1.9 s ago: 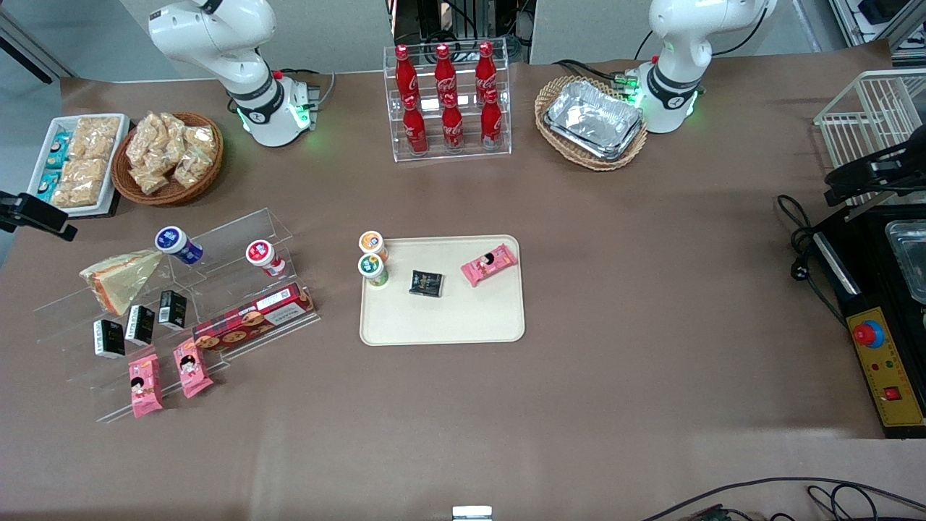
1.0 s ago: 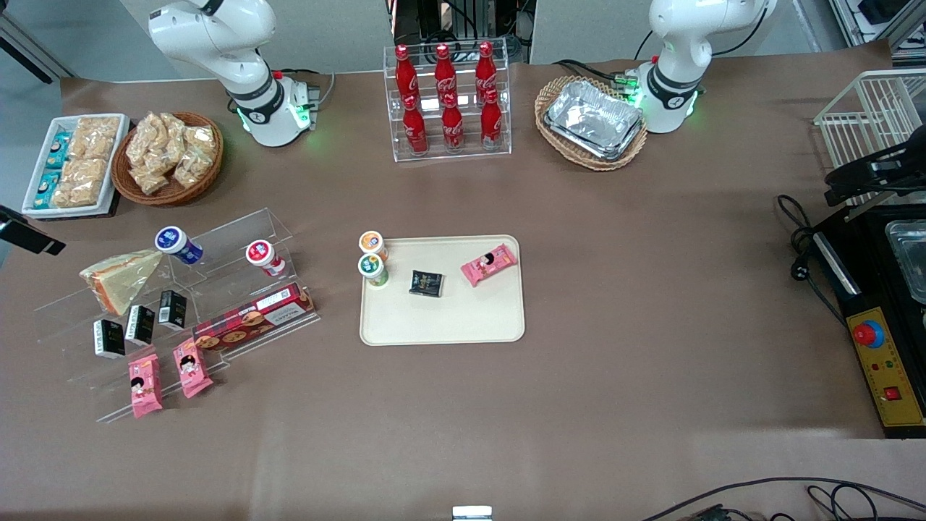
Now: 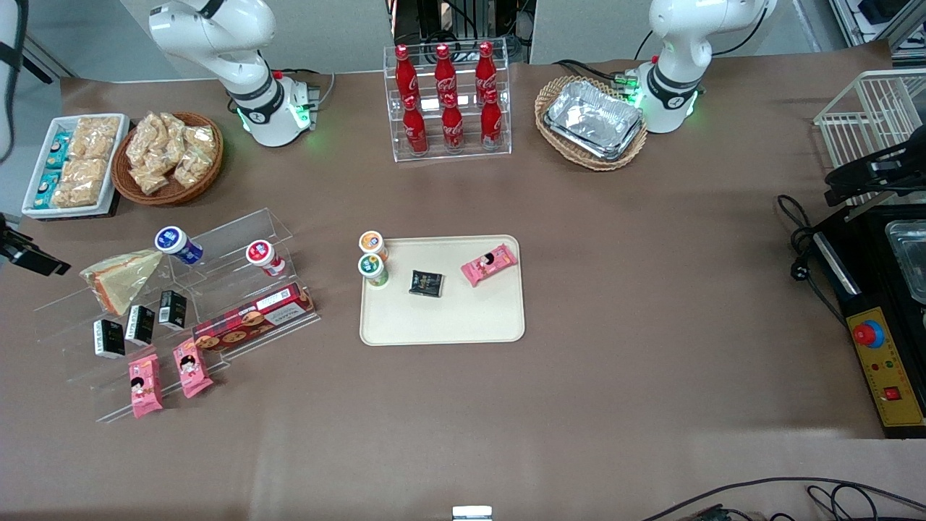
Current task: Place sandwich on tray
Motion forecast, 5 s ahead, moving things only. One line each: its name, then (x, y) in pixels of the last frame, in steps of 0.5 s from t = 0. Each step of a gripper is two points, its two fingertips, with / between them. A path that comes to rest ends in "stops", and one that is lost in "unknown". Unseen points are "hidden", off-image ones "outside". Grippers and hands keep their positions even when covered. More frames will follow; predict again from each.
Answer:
wrapped triangular sandwich: (123, 278) (123, 278) (123, 278) (123, 278) (124, 277) (117, 266) (65, 243) (126, 234) (186, 225) (256, 237) (321, 261)
left gripper: (62, 275)/(71, 266) (90, 281)/(98, 273) (104, 286)/(111, 278) (111, 290)/(118, 282) (118, 293)/(125, 284) (106, 280)/(114, 269) (46, 257)/(56, 245) (103, 250)/(114, 237) (161, 243)/(171, 229) (230, 256)/(239, 241) (294, 282)/(301, 266)

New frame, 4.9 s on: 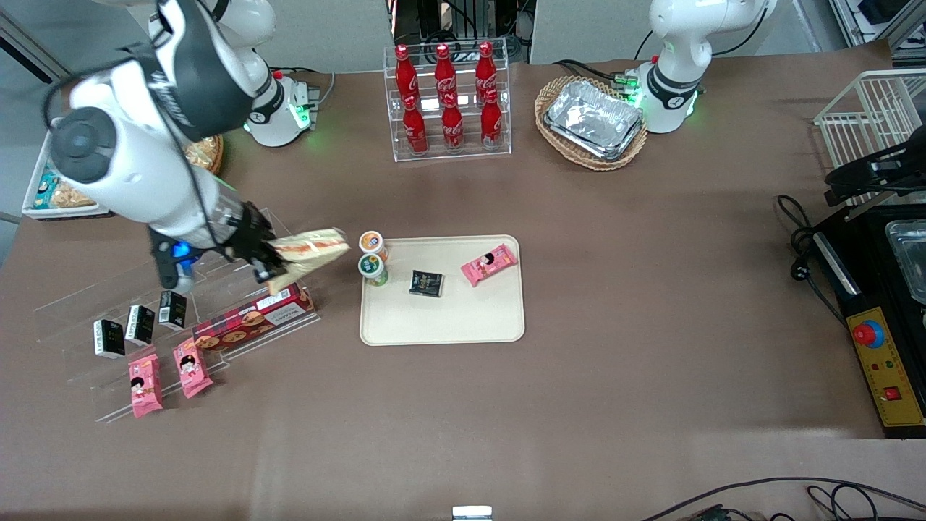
wrapped triangular sandwich: (305, 255) (369, 280) (397, 296) (425, 297) (435, 306) (432, 315) (429, 319) stops
left gripper: (278, 276)/(285, 260) (341, 300)/(348, 284) (371, 318)/(375, 302) (403, 319)/(406, 301) (415, 327)/(418, 309) (413, 332)/(415, 315) (411, 337)/(414, 320) (410, 343)/(413, 325) (392, 346)/(398, 332) (365, 349)/(376, 339) (311, 339)/(324, 331)

